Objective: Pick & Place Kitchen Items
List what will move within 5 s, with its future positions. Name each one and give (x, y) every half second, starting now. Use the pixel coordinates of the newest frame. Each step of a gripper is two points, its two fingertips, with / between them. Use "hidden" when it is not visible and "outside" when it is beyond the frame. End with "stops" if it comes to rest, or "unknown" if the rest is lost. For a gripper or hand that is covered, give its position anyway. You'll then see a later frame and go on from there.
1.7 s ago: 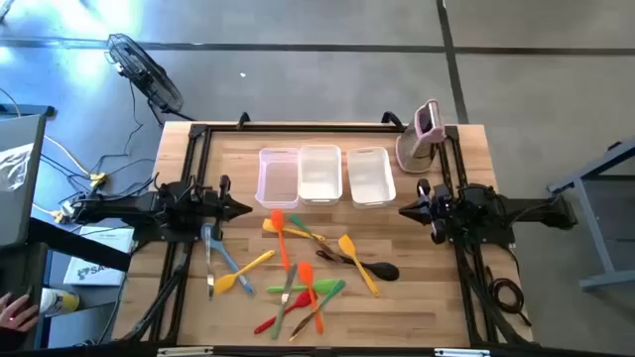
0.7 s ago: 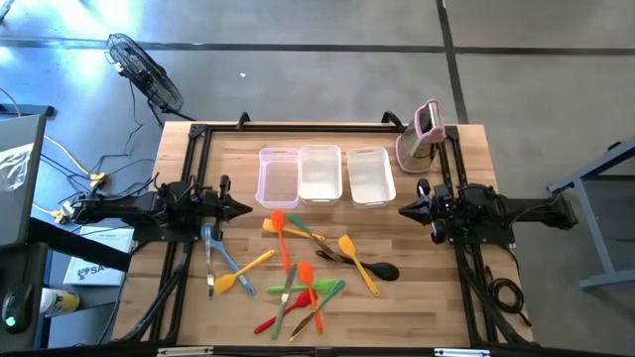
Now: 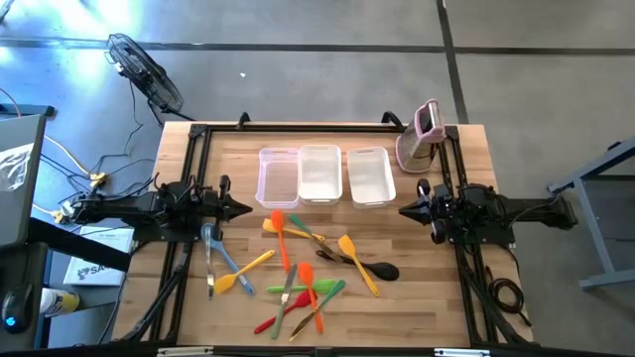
robot's right gripper: (399, 212)/(399, 211) (399, 212)/(399, 211) (398, 204)/(398, 203) (400, 195)/(400, 195) (403, 197)/(403, 195) (406, 195)/(405, 182) (371, 220)/(373, 212) (357, 248)/(361, 243) (348, 239)/(355, 237) (337, 238)/(343, 236) (338, 236)/(344, 233)

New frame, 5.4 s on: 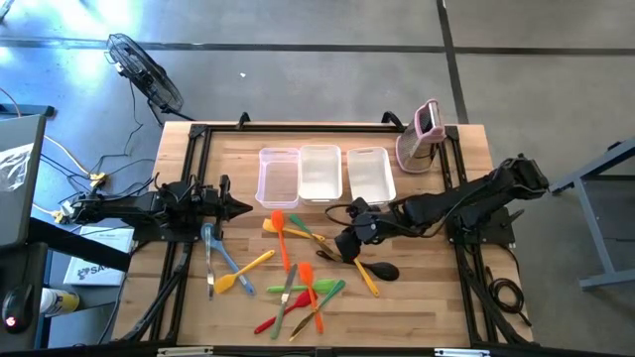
robot's right gripper: (335, 240)/(342, 234) (344, 253)/(354, 242) (349, 263)/(360, 253) (341, 268)/(350, 257) (354, 263)/(364, 251) (353, 266)/(362, 253) (355, 266)/(364, 253) (358, 264)/(364, 256) (361, 264)/(362, 263) stops

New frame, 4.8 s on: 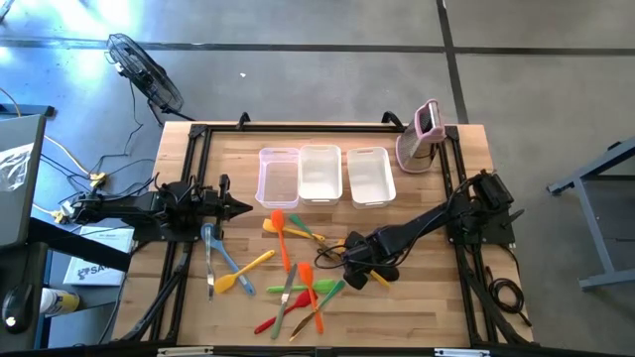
yellow silicone spatula: (362, 263) (361, 272) (363, 264) (365, 257) (359, 195) (359, 168) (361, 173) stops
robot's right gripper: (361, 266)/(361, 266) (358, 271)/(358, 271) (364, 268)/(364, 268) (357, 248)/(357, 247) (355, 181)/(355, 181) (366, 162)/(367, 162) (364, 170)/(364, 170) (365, 174)/(365, 174) (365, 175)/(365, 175) (361, 176)/(369, 174) (332, 181)/(337, 174)

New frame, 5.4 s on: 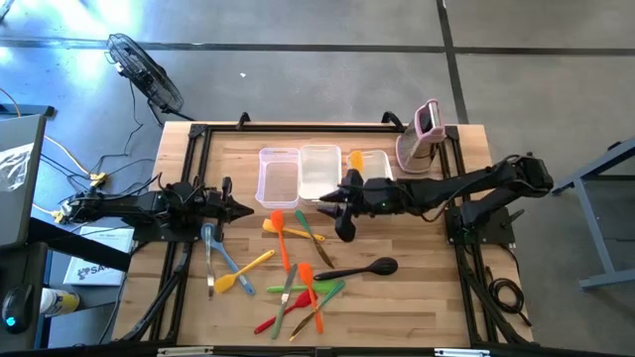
robot's left gripper: (254, 214)/(254, 214) (256, 211)/(255, 220) (259, 207)/(257, 220) (270, 203)/(268, 216) (267, 219)/(267, 228) (239, 259)/(241, 268) (198, 270)/(210, 274) (196, 264)/(209, 267) (201, 255)/(213, 258) (198, 259)/(211, 261) (202, 261)/(214, 263)
robot's right gripper: (317, 211)/(320, 202) (321, 231)/(322, 222) (323, 234)/(323, 224) (337, 280)/(335, 270) (348, 298)/(344, 286) (343, 280)/(340, 269) stops

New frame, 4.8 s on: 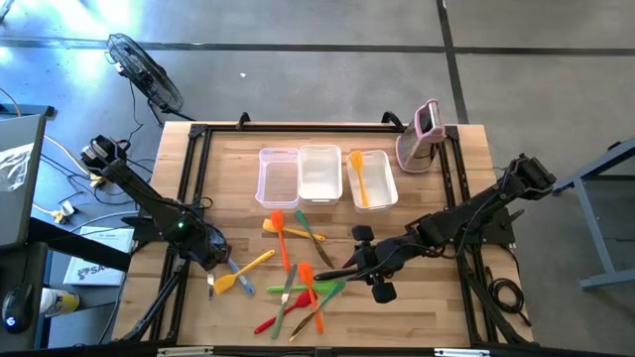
table knife with pale handle: (209, 262) (209, 262) (209, 262) (211, 260) (218, 249) (225, 239) (235, 226) (265, 218) (293, 225) (301, 225) (307, 220)
robot's left gripper: (201, 259)/(213, 261) (203, 258)/(215, 260) (204, 259)/(212, 260) (207, 259)/(209, 260) (207, 261)/(208, 261) (203, 258)/(205, 258) (247, 223)/(247, 224) (275, 222)/(275, 224) (301, 234)/(301, 236) (306, 229)/(305, 231) (317, 226)/(317, 228)
robot's right gripper: (347, 281)/(344, 270) (347, 281)/(344, 270) (347, 281)/(344, 270) (347, 281)/(344, 270) (347, 281)/(344, 270) (348, 282)/(344, 271) (337, 279)/(334, 268) (316, 241)/(313, 229) (310, 225)/(308, 213) (310, 224)/(307, 206) (312, 237)/(307, 211)

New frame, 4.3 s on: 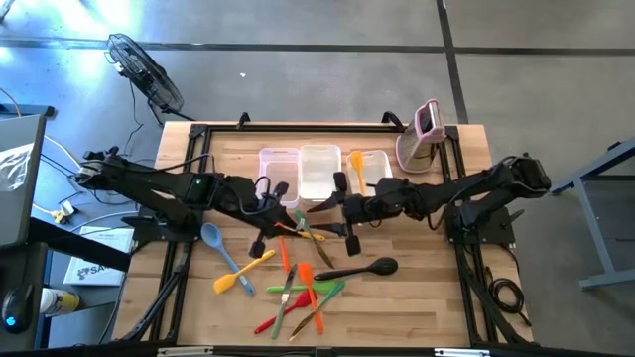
table knife with pale handle: (299, 227) (304, 222) (310, 216) (314, 212) (314, 211) (323, 194) (332, 158) (326, 156) (324, 163) (325, 169) (326, 174)
robot's left gripper: (304, 233)/(304, 235) (311, 226)/(310, 228) (320, 221)/(320, 223) (320, 219)/(319, 220) (320, 210)/(319, 218) (305, 192)/(306, 201) (280, 190)/(282, 198) (273, 192)/(276, 199) stops
robot's right gripper: (310, 226)/(308, 213) (312, 233)/(307, 207) (312, 236)/(307, 212) (308, 216)/(307, 206) (308, 210)/(308, 207) (319, 206)/(320, 204) (330, 144)/(331, 142) (321, 144)/(322, 143) (319, 151)/(320, 150) (322, 156)/(323, 155) (321, 161)/(322, 160)

